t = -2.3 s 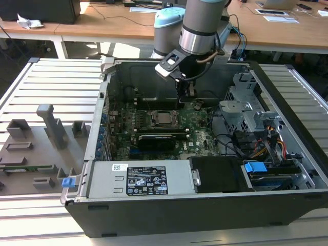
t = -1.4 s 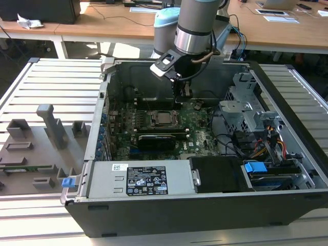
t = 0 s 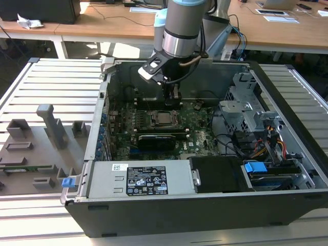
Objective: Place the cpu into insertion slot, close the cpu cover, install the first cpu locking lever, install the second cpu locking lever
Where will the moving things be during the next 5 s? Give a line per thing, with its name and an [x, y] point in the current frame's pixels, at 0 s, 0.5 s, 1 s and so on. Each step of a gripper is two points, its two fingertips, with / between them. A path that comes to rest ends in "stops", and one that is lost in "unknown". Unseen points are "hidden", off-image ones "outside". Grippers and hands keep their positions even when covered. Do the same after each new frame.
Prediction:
metal cpu locking lever: [171, 118] [169, 120] [166, 121] [165, 123] stops
gripper: [167, 110]/[167, 109] [163, 112]/[163, 112] [157, 115]/[157, 115] [154, 116]/[154, 116] [152, 118]/[152, 117] [152, 118]/[152, 118] [154, 118]/[153, 118] [154, 115]/[154, 115] [155, 109]/[155, 109] [156, 109]/[156, 109] [164, 109]/[164, 109]

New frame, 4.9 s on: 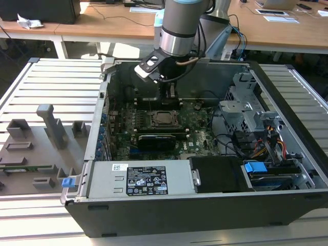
gripper: [163, 109]/[163, 109] [165, 110]/[165, 110] [167, 111]/[166, 111] [167, 108]/[167, 108] [167, 105]/[167, 105] stops

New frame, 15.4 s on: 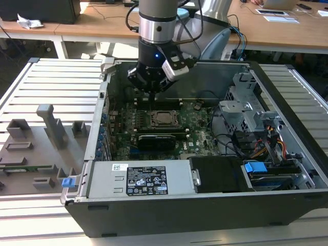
metal cpu locking lever: [150, 105] [150, 105] [150, 104] [150, 104] [152, 104] [155, 105] [158, 106] [160, 106] stops
gripper: [150, 103]/[150, 103] [143, 100]/[143, 100] [143, 96]/[143, 96] [145, 94]/[145, 94] [152, 95]/[152, 95] [154, 97]/[154, 97] [155, 100]/[155, 100] [156, 103]/[155, 103] [156, 105]/[156, 105] [156, 107]/[156, 107] [159, 107]/[159, 107]

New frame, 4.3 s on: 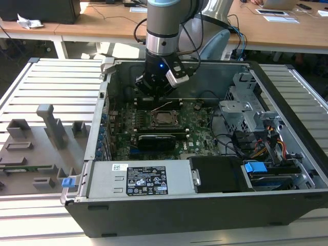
gripper: [156, 106]/[156, 106] [158, 107]/[157, 107] [161, 108]/[161, 108] [164, 108]/[163, 108] [166, 109]/[165, 109] [166, 110]/[166, 110] [166, 110]/[166, 110] [167, 111]/[166, 111] [168, 111]/[168, 111] stops

